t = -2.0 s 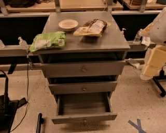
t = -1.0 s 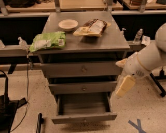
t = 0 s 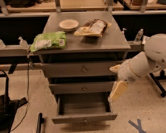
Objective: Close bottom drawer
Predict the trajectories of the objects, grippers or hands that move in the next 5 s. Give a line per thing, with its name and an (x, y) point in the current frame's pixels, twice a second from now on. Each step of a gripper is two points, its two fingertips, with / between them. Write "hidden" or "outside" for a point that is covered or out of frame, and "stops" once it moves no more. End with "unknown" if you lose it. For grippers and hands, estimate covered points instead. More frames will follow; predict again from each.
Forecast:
robot gripper with yellow fingers: (109, 69)/(110, 101) (109, 84)/(107, 111) (109, 88)/(105, 115) (108, 89)/(104, 116) (108, 91)/(102, 117) (107, 92)/(102, 118) (107, 94)/(101, 118) (105, 96)/(101, 118) (103, 98)/(100, 119) (103, 100)/(100, 120) (102, 102)/(101, 122)

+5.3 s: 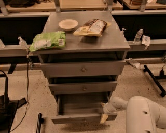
grey bottom drawer: (84, 108) (84, 108) (84, 107) (84, 106) (84, 105) (84, 105) (84, 105) (84, 104) (84, 103) stops
robot gripper with yellow fingers: (101, 103)/(101, 123) (99, 108)/(99, 121) (98, 109)/(98, 118) (98, 108)/(98, 116) (98, 107)/(97, 114) (97, 103)/(96, 116) (96, 98)/(97, 117) (95, 99)/(96, 116) (94, 102)/(95, 113) (94, 103)/(95, 110) (94, 103)/(94, 109)

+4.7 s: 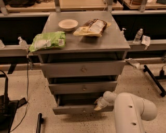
robot gripper with yellow fingers: (94, 103)/(95, 110) (94, 103)/(94, 109) (95, 99)/(95, 110) (96, 97)/(95, 112) (97, 100)/(96, 112) (98, 103)/(98, 112) (98, 105)/(99, 110) (98, 105)/(99, 110) (99, 106)/(99, 110) (99, 107)/(99, 114) (99, 108)/(99, 118)

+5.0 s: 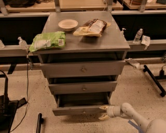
grey bottom drawer: (84, 103) (84, 103) (84, 102) (84, 101) (84, 101) (83, 100) (83, 99) (83, 98) (83, 96) stops
robot gripper with yellow fingers: (99, 108)/(99, 118) (99, 111)/(99, 115) (98, 113)/(98, 114) (97, 112)/(97, 114) (96, 112)/(97, 114) (96, 110)/(96, 111) (95, 108)/(95, 110) (94, 106)/(94, 107) (93, 103)/(93, 104) stops

